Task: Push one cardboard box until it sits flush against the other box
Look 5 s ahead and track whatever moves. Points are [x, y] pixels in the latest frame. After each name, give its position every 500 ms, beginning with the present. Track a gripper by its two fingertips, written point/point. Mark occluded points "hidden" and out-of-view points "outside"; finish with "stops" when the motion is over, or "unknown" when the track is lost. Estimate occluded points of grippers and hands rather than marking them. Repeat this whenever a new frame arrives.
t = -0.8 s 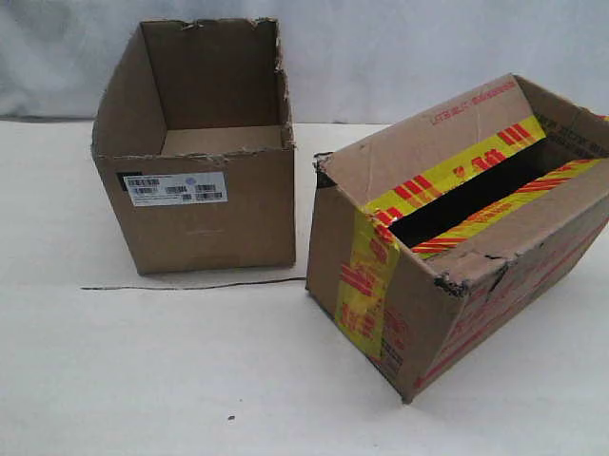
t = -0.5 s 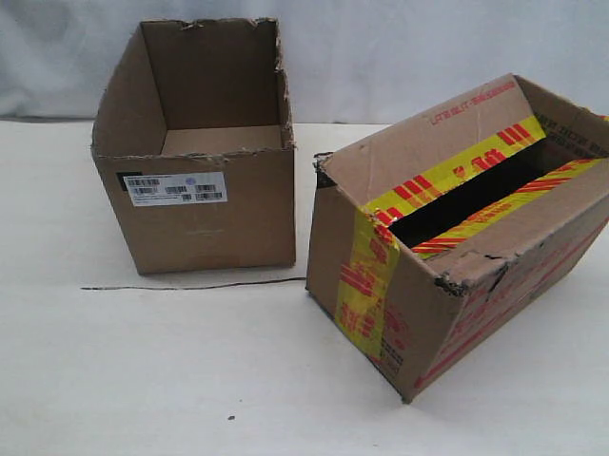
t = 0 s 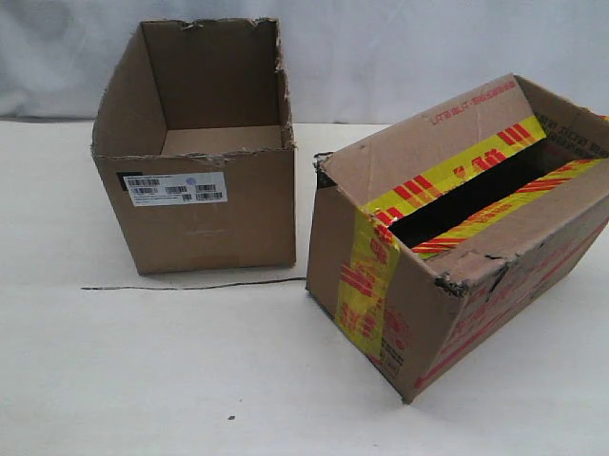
cardboard box with yellow tape: [459, 231] [459, 231] [445, 221] [431, 211] [417, 201] [399, 192] [396, 190] [393, 188] [390, 185] stops
black robot gripper: outside outside outside outside [498, 221]/[500, 213] [485, 187]/[487, 175] [516, 141]/[519, 129] [535, 122]/[539, 109] [548, 112]/[554, 96] [531, 232]/[540, 191] [465, 329]/[478, 271]

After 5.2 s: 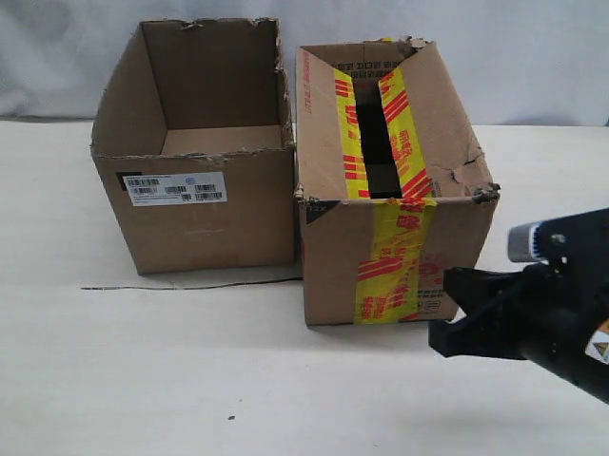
cardboard box with yellow tape: [388, 184] [386, 168] [384, 153] [383, 137] stops
black robot gripper: [431, 338]/[445, 280] [415, 302]/[433, 251] [398, 266]/[420, 223] [382, 230]/[407, 194] [540, 321]/[533, 222] [593, 414]/[575, 289] [607, 447]/[592, 314] outside outside outside outside

